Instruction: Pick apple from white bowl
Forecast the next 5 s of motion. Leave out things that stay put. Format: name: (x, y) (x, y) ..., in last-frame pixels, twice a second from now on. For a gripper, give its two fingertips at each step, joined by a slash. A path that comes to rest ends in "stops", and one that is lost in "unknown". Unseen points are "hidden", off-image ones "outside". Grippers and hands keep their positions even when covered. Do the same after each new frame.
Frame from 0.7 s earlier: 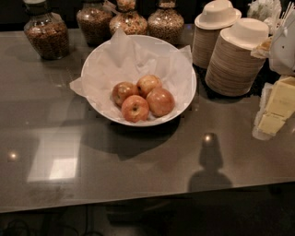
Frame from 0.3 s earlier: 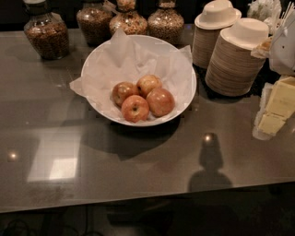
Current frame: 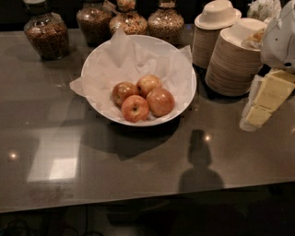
robot gripper: (247, 126)/(244, 44) (235, 119)/(234, 35) (224, 117)/(227, 36) (208, 115)/(214, 42) (183, 107)/(188, 51) (174, 94)/(181, 63) (169, 92)/(174, 70) (166, 99)/(172, 69) (165, 106)/(173, 68) (164, 108)/(172, 71) (160, 111)/(169, 73)

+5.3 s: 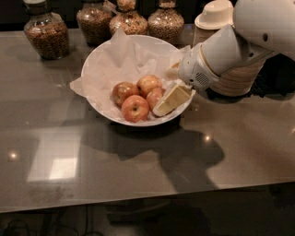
red apple: (160, 102) (160, 102) (160, 101) (160, 101) (160, 100) (159, 101) (159, 102) (158, 99) (154, 91) (154, 71) (156, 52)
yellowish-red apple: (149, 86) (149, 86) (149, 86) (149, 86) (148, 86) (149, 87) (149, 87) (150, 88) (153, 92) (155, 96) (156, 96)
robot gripper: (156, 112)/(167, 75) (153, 116)/(164, 78) (154, 117)/(163, 81) (154, 116)/(162, 84) (156, 115)/(163, 85) (156, 111)/(163, 86) (156, 110)/(163, 87) (155, 108)/(162, 84) (151, 101)/(157, 77) (152, 81)/(156, 56) (155, 62)/(158, 35)

